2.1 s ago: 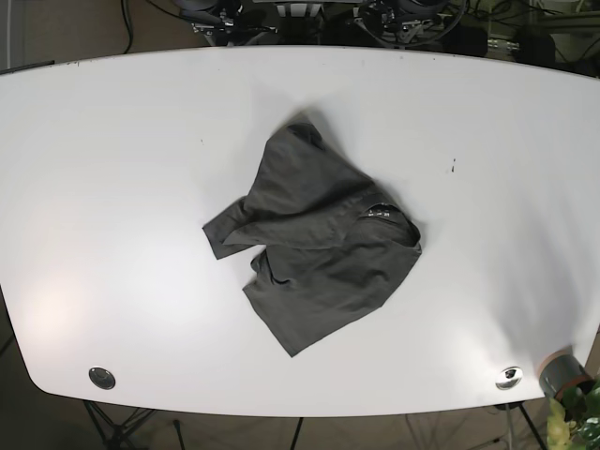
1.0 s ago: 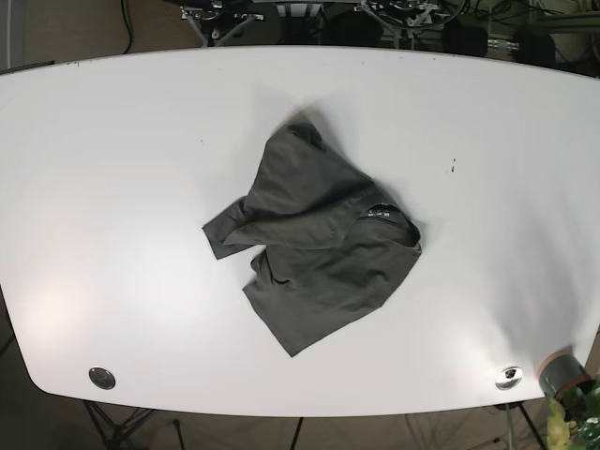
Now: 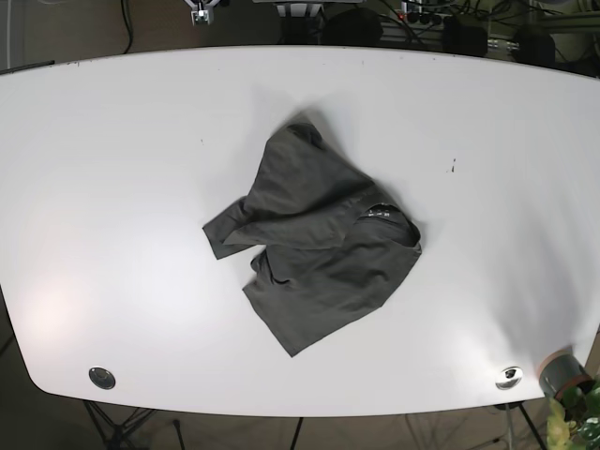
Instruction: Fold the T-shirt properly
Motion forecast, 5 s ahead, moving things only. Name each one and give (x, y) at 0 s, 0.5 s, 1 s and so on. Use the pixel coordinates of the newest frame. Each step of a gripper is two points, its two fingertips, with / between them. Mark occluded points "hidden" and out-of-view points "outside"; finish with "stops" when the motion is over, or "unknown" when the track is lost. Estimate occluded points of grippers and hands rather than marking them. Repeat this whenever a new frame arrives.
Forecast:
robot's left gripper: outside outside outside outside (464, 34)/(421, 30) (465, 53)/(422, 50) (470, 63)/(420, 60) (474, 82)/(423, 76) (474, 89)/(423, 82) (474, 93)/(423, 86) (472, 94)/(423, 88)
robot's right gripper: (225, 7)/(216, 7) outside outside outside (192, 31)/(180, 34) (194, 88)/(180, 92) (243, 136)/(208, 151) (284, 200)/(250, 219) (331, 229)/(304, 254) (348, 237)/(327, 262) (336, 231)/(316, 253)

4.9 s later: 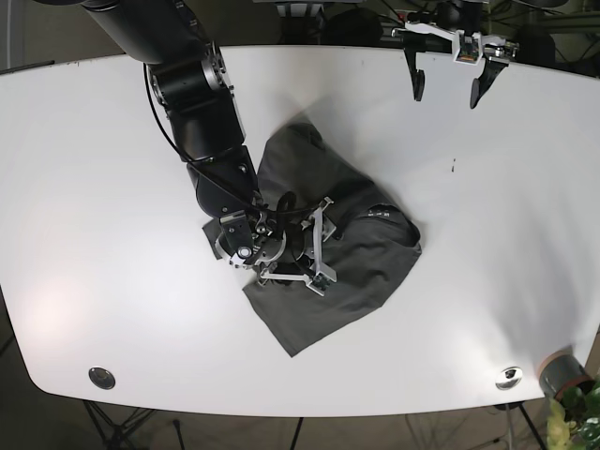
dark grey T-shirt: (317, 239) (314, 228) (314, 226) (310, 233) (310, 293) (305, 350) (301, 361) (299, 357) (292, 355) (279, 359) (257, 374)
robot's left gripper: (472, 94)/(423, 88) (473, 100)/(424, 91) (471, 101)/(422, 91) (469, 110)/(419, 100) (437, 116)/(387, 103) (420, 142)/(371, 129) (384, 202)/(337, 185) (356, 238)/(314, 218) (339, 257)/(301, 237) (324, 240)/(314, 235) (354, 291)/(351, 290)
robot's right gripper: (333, 236)/(313, 259) (340, 207)/(319, 230) (333, 212)/(330, 215) (342, 274)/(340, 277) (335, 400)/(332, 404) outside outside outside outside outside outside

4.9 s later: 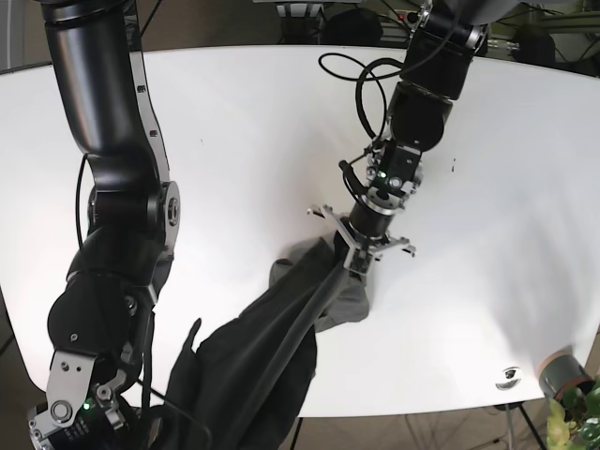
dark grey T-shirt: (255, 368) (269, 417) (273, 407) (275, 336) (300, 277) (321, 236) (331, 212) (337, 198) (342, 188) stops
robot's left gripper: (348, 277)/(345, 276) (403, 398)/(400, 397) (447, 433)/(443, 432) (434, 322)/(431, 321) (442, 252)/(439, 251) (446, 213)/(441, 211) (464, 186)/(455, 182) (482, 175)/(442, 159) (493, 190)/(449, 176) (496, 183)/(453, 169) (496, 183)/(453, 169)
robot's right gripper: outside outside outside (121, 398)/(118, 398) (118, 302)/(115, 302) (124, 227)/(122, 227) (138, 169)/(136, 169) (162, 175)/(122, 171) (259, 196)/(217, 210) (297, 199)/(260, 220) (261, 201)/(223, 217)

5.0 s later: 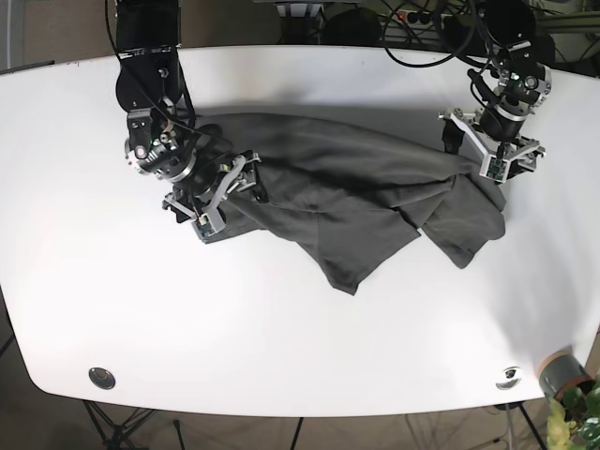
dark grey T-shirt: (342, 188) (342, 188) (342, 188) (342, 188) (343, 186) (344, 183) (344, 182) (343, 181) (324, 197) (302, 246) (337, 354)
robot's left gripper: (496, 183)/(453, 169) (494, 181)/(452, 167) (494, 181)/(451, 167) (494, 181)/(451, 167) (494, 181)/(451, 167) (495, 183)/(452, 170) (495, 184)/(452, 170) (496, 191)/(453, 177) (480, 203)/(478, 202) (494, 250)/(491, 249) (525, 370)/(522, 369)
robot's right gripper: (262, 203)/(224, 219) (257, 170)/(221, 185) (250, 173)/(218, 186) (232, 183)/(196, 195) (256, 164)/(220, 179) (263, 160)/(227, 176) (253, 160)/(234, 169) (243, 173)/(240, 175) (202, 244)/(199, 245) (164, 346)/(161, 347) outside

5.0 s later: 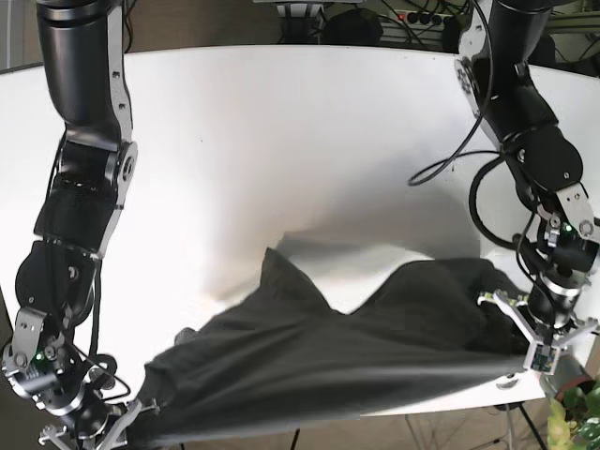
dark grey T-shirt: (337, 354) (334, 314) (331, 273) (328, 233) (332, 206) (335, 192) (335, 190) stops
robot's left gripper: (525, 370)/(522, 369) (526, 375)/(524, 374) (486, 250)/(484, 249) (481, 188)/(479, 187) (493, 164)/(491, 163) (517, 162)/(482, 146) (531, 195)/(488, 181) (523, 173)/(481, 159) (522, 152)/(483, 133) (525, 150)/(486, 128) (540, 233)/(496, 216)
robot's right gripper: outside (103, 441)/(100, 441) (119, 284)/(116, 284) (130, 200)/(127, 200) (140, 162)/(137, 162) (159, 149)/(128, 150) (161, 179)/(123, 176) (167, 205)/(133, 199) (186, 218)/(162, 215) (179, 216)/(169, 214) (171, 210)/(168, 210)

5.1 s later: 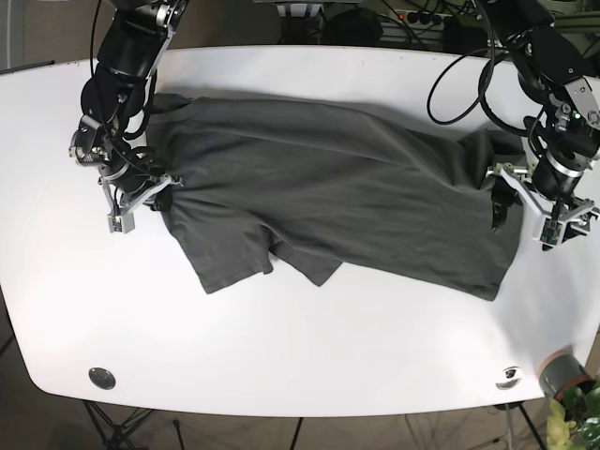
dark grey T-shirt: (334, 186) (332, 186) (332, 186) (332, 186) (332, 198) (332, 261) (333, 323) (337, 398) (333, 396) (319, 314) (319, 259)
robot's left gripper: (543, 249)/(498, 233) (540, 286)/(501, 284) (523, 270)/(489, 272) (512, 261)/(479, 263) (494, 264)/(493, 264) (494, 313)/(493, 313) (518, 398)/(517, 398) outside outside (542, 343)/(541, 343) (536, 244)/(535, 244)
robot's right gripper: (166, 207)/(164, 207) (165, 208)/(163, 208) (164, 210)/(162, 210) (165, 212)/(162, 212) (164, 212)/(162, 212) (142, 254)/(140, 254) (110, 361)/(107, 361) outside outside (90, 314)/(88, 314) (117, 221)/(115, 221)

